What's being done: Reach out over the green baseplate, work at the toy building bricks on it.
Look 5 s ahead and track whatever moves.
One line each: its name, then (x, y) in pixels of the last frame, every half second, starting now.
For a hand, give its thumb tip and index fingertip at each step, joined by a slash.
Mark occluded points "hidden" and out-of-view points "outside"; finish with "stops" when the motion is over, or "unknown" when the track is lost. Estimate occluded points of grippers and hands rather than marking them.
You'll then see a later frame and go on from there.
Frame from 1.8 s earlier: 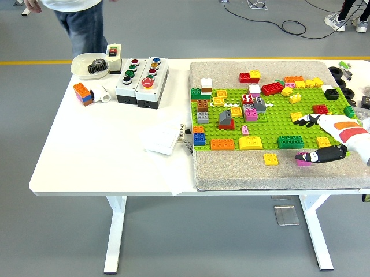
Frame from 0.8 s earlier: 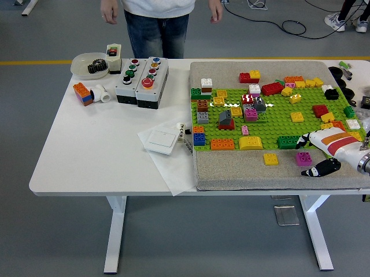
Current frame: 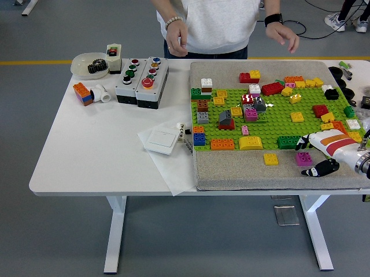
magenta square brick: (304, 159) (304, 159) (304, 159) (304, 158) (302, 151) (297, 139) stops
five-fingered robot hand: (301, 173)/(295, 149) (302, 168)/(298, 150) (301, 167)/(299, 151) (301, 165)/(299, 151) (299, 158)/(296, 144) (295, 145)/(293, 131) stops
human hand on the left: (183, 46)/(186, 53) (190, 64)/(181, 74) (194, 71)/(186, 82) (197, 74)/(190, 86) (197, 74)/(190, 87) (197, 74)/(190, 87) (197, 74)/(190, 87) (197, 74)/(190, 87) (197, 74)/(190, 87) (198, 74)/(189, 87) (199, 81)/(189, 92)
human hand on the right: (283, 43)/(291, 52) (306, 68)/(320, 76) (304, 71)/(324, 80) (303, 73)/(326, 83) (303, 73)/(327, 83) (303, 73)/(327, 84) (303, 73)/(327, 84) (303, 73)/(327, 84) (303, 73)/(327, 84) (303, 73)/(327, 83) (298, 74)/(321, 87)

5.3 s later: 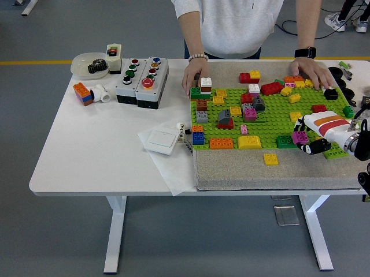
five-fingered robot hand: (297, 144)/(294, 131) (295, 144)/(292, 128) (297, 148)/(292, 127) (295, 142)/(291, 119) (297, 146)/(294, 119) (294, 156)/(291, 128) (293, 162)/(289, 134) (293, 160)/(290, 132) (293, 161)/(291, 134) stops

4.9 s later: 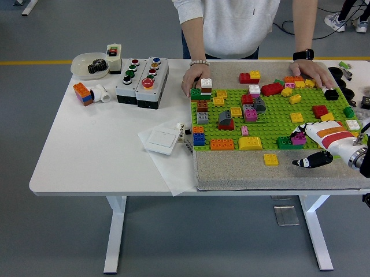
five-fingered robot hand: (293, 163)/(290, 137) (294, 157)/(292, 130) (287, 154)/(285, 126) (273, 165)/(270, 141) (267, 167)/(266, 147) (267, 172)/(266, 153) (267, 171)/(266, 154) (266, 169)/(264, 153) (266, 170)/(265, 153) stops
human hand on the left: (199, 87)/(188, 96) (194, 76)/(185, 85) (193, 59)/(182, 72) (192, 60)/(183, 70) (195, 58)/(185, 69) (193, 60)/(185, 70) stops
human hand on the right: (297, 75)/(319, 88) outside outside (283, 48)/(298, 72) (293, 68)/(312, 87) (289, 79)/(307, 93) (288, 81)/(306, 94) (288, 81)/(306, 94) (288, 81)/(306, 94) (288, 81)/(305, 93) (289, 79)/(304, 91)

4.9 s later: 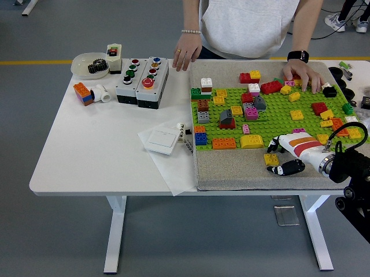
flat yellow square brick: (271, 160) (272, 160) (273, 158) (268, 147) (257, 138) stops
five-fingered robot hand: (267, 168)/(268, 152) (268, 167)/(269, 154) (270, 164)/(270, 152) (265, 155)/(265, 141) (254, 145)/(255, 131) (251, 147)/(253, 134) stops
human hand on the left: (193, 61)/(185, 70) (192, 62)/(184, 70) (194, 75)/(186, 85) (196, 86)/(188, 93) stops

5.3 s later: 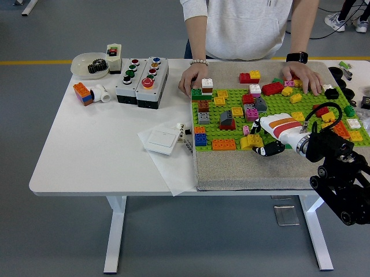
five-fingered robot hand: (253, 148)/(252, 133) (253, 146)/(250, 127) (254, 148)/(250, 121) (250, 149)/(248, 123) (248, 154)/(247, 134) (248, 156)/(248, 136) (249, 156)/(249, 135) (248, 158)/(247, 135) (245, 159)/(244, 137) (245, 160)/(245, 138) (246, 161)/(246, 141)

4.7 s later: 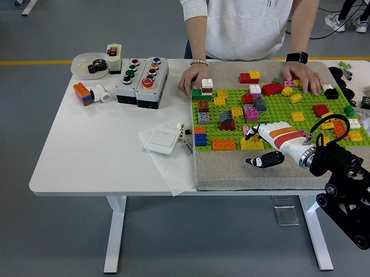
five-fingered robot hand: (246, 160)/(246, 140) (246, 161)/(247, 141) (247, 158)/(249, 138) (244, 159)/(245, 138) (243, 163)/(244, 142) (244, 164)/(244, 143) (244, 160)/(245, 139) (248, 144)/(251, 123) (257, 110)/(268, 88) (305, 71)/(293, 67) (341, 62)/(309, 65)
human hand on the left: (197, 88)/(189, 95) (197, 88)/(189, 95) (197, 88)/(189, 95) (194, 58)/(188, 72) outside outside outside outside outside outside outside
human hand on the right: (288, 80)/(305, 93) (288, 80)/(305, 93) (288, 80)/(305, 93) (268, 65)/(287, 73) (190, 23)/(196, 27) (154, 14)/(160, 17) outside outside outside outside outside

